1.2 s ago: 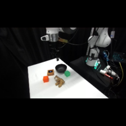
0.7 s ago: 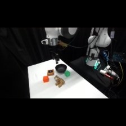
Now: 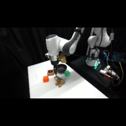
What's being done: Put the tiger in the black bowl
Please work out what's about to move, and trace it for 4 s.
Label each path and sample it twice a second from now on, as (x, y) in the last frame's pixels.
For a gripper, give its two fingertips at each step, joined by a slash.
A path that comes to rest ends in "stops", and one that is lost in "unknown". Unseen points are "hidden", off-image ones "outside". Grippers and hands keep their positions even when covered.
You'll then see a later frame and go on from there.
plush tiger toy: (59, 81) (59, 81) (59, 81) (59, 81) (58, 79) (57, 73) (57, 67) (59, 65) (61, 65)
gripper: (56, 68)/(56, 74) (59, 73)/(58, 79) (60, 77)/(59, 84) (60, 81)/(59, 84) (59, 80)/(59, 82) (57, 74)/(57, 75) (58, 68)/(57, 69) (60, 65)/(59, 66) (62, 65)/(61, 66)

